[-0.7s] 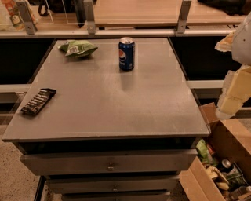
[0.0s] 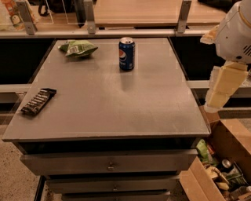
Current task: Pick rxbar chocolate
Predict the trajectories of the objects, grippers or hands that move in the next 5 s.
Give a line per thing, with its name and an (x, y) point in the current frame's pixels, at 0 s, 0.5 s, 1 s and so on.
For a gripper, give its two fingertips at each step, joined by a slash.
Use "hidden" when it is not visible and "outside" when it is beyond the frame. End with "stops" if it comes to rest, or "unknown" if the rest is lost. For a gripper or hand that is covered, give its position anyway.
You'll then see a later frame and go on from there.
robot gripper: (201, 40)/(209, 111) (164, 30)/(184, 97) (134, 28)/(165, 89) (109, 29)/(149, 85) (90, 29)/(136, 80) (68, 45)/(119, 81) (50, 60)/(103, 84) (36, 71)/(89, 88) (25, 77)/(78, 90) (21, 83)/(74, 94) (21, 88)/(71, 99)

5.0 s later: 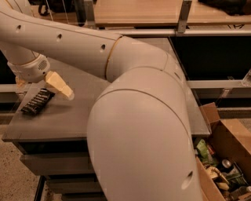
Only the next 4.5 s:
black chocolate rxbar: (39, 102) (39, 102) (39, 102) (42, 103) (53, 106) (52, 105) (52, 105) (52, 99) (54, 88) (54, 77)
robot gripper: (21, 88)/(71, 99) (26, 94)/(68, 103) (31, 100)/(65, 107) (34, 101)/(63, 107) (48, 103)/(63, 106) (47, 102)/(61, 105) (47, 102)/(61, 105) (46, 95)/(61, 100) (47, 84)/(63, 90) (46, 72)/(64, 79)

